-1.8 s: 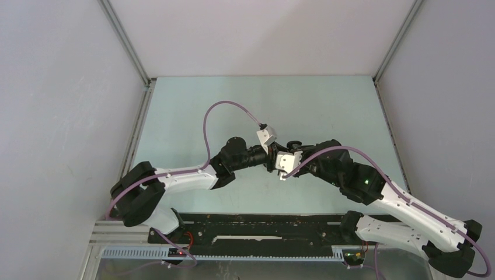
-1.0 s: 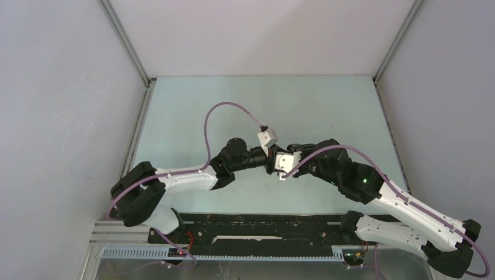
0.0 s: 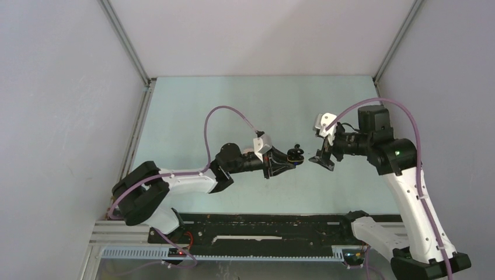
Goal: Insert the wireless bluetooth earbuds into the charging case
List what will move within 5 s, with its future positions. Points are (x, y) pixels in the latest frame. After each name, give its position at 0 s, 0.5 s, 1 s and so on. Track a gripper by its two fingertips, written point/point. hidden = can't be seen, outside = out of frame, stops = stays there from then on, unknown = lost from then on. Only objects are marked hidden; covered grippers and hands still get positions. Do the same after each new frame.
black charging case with gold trim: (295, 155) (293, 164) (294, 172) (293, 174) (294, 171) (288, 164) (259, 162) (253, 165) (250, 167) stops
robot's left gripper: (295, 161)/(295, 165) (293, 170)/(293, 174) (292, 176)/(292, 181) (291, 178)/(291, 182) (292, 176)/(292, 180) (285, 160)/(287, 163) (257, 163)/(259, 163) (253, 174)/(256, 174) (233, 170)/(244, 171) (250, 150)/(261, 151) (262, 157)/(273, 158)
robot's right gripper: (309, 158)/(315, 135) (313, 166)/(314, 151) (307, 188)/(304, 169) (301, 185)/(300, 168) (299, 183)/(297, 167) (307, 177)/(310, 161) (305, 164)/(314, 155) stops

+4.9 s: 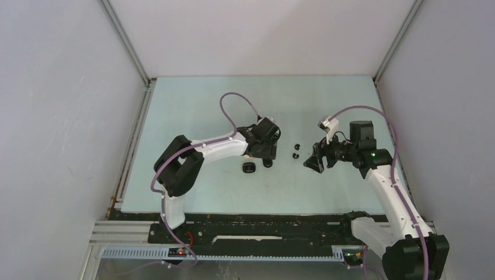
black oval charging case: (268, 160) (270, 162) hidden (293, 171) (293, 171) (293, 167) (293, 160) (294, 149) (295, 143) stops
robot's left gripper: (261, 156)/(273, 157) (268, 161)/(275, 162) (278, 166)/(284, 171) (290, 168)/(294, 174) (290, 168)/(295, 175) (281, 161)/(290, 171) (271, 143)/(282, 145) (288, 141)/(290, 141) (291, 145)/(293, 144) stops
robot's right gripper: (304, 163)/(314, 153) (304, 163)/(313, 153) (308, 157)/(317, 153) (296, 164)/(302, 160) (293, 168)/(296, 166) (294, 168)/(296, 166) (298, 158)/(299, 157) (300, 147)/(301, 146) (301, 140)/(302, 139) stops

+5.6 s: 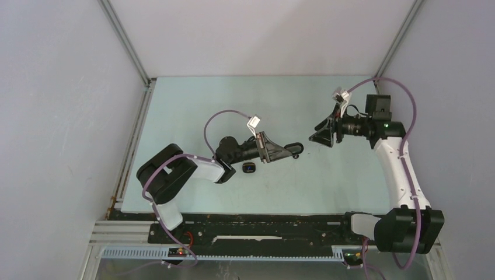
black oval charging case: (293, 149) (291, 166) (292, 171) (290, 169) (291, 169) (291, 171) (291, 171) (291, 170) (291, 167) (284, 164) (278, 160)
robot's left gripper: (291, 152)/(292, 153) (288, 170)/(289, 173) (286, 171)/(288, 175) (287, 170)/(288, 174) (286, 168)/(288, 174) (285, 170)/(287, 176) (287, 171)/(288, 176) (287, 172)/(288, 176) (287, 171)/(287, 174) (283, 169)/(284, 173) (275, 163)/(277, 166)
robot's right gripper: (309, 137)/(314, 129) (300, 164)/(299, 153) (294, 171)/(293, 161) (291, 172)/(291, 163) (291, 170)/(290, 166) (292, 171)/(291, 167) (292, 172)/(291, 168) (291, 172)/(291, 168) (292, 162)/(292, 156) (302, 143)/(305, 138) (308, 146)/(309, 145)

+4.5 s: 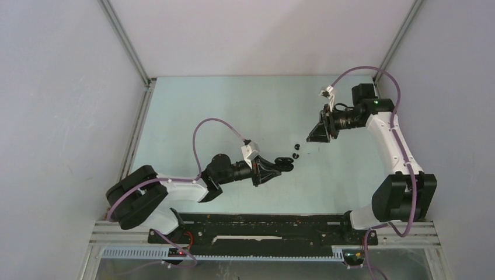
black oval charging case: (284, 164) (278, 159) (272, 155) (270, 153) (268, 152) (268, 152) (268, 152) (268, 153) (269, 155) (277, 159) (282, 159)
black earbud: (295, 155) (295, 155) (295, 155) (295, 155) (295, 155) (294, 154) (293, 152) (294, 148) (302, 146) (296, 154) (293, 158)
robot's left gripper: (280, 168)/(281, 171) (274, 163)/(275, 166) (267, 159)/(269, 162) (266, 158)/(268, 160) (265, 158)/(267, 160) (265, 157)/(267, 160) (265, 158)/(267, 160) (265, 158)/(267, 161) (266, 160)/(268, 163) (275, 164)/(276, 166) (279, 163)/(280, 166)
robot's right gripper: (306, 139)/(309, 135) (306, 150)/(306, 149) (301, 160)/(301, 156) (297, 160)/(297, 157) (297, 161)/(297, 158) (295, 161)/(295, 157) (294, 158)/(295, 153) (295, 149)/(295, 148) (302, 145)/(302, 145) (297, 154)/(297, 154) (292, 157)/(292, 157)

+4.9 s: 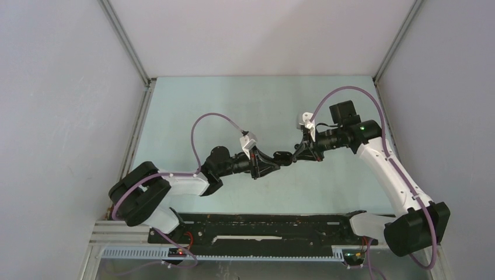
black oval charging case: (282, 159) (283, 159) (283, 159) (283, 158) (283, 158) (278, 156) (271, 156) stops
robot's left gripper: (278, 163)/(280, 166) (279, 164)/(280, 166) (279, 163)/(280, 166) (279, 163)/(281, 165) (279, 162)/(280, 165) (275, 161)/(276, 163) (266, 161)/(268, 164) stops
robot's right gripper: (293, 157)/(293, 157) (289, 156)/(289, 155) (288, 157)/(288, 156) (287, 159)/(287, 155) (296, 139)/(296, 136) (303, 136)/(303, 134) (299, 134)/(299, 133) (299, 140)/(300, 139) (300, 149)/(300, 147) (302, 152)/(302, 151) (296, 145)/(297, 143)

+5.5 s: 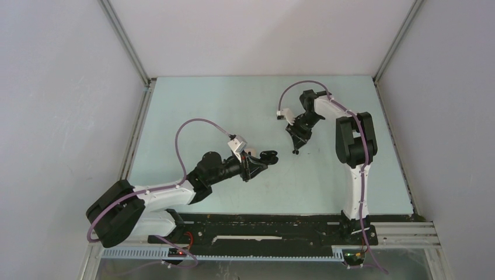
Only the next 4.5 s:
black oval charging case: (268, 158) (268, 158) (268, 158) (268, 158) (268, 158) (268, 158) (269, 160) (271, 164) (275, 169) (277, 171)
black earbud: (295, 152) (295, 152) (295, 152) (295, 152) (295, 153) (295, 154) (293, 155) (287, 155) (277, 161) (274, 165)
robot's left gripper: (265, 163)/(267, 165) (265, 163)/(267, 165) (265, 163)/(267, 165) (265, 163)/(267, 165) (265, 163)/(267, 165) (265, 163)/(267, 166) (265, 164)/(267, 166) (267, 169)/(268, 171) (270, 174)/(271, 177) (272, 175)/(273, 178)
robot's right gripper: (295, 149)/(296, 147) (295, 151)/(296, 149) (295, 151)/(296, 149) (295, 149)/(296, 147) (295, 151)/(296, 149) (294, 153)/(295, 152) (297, 148)/(297, 148) (287, 152)/(287, 152) (275, 158)/(275, 158) (272, 164)/(272, 163)

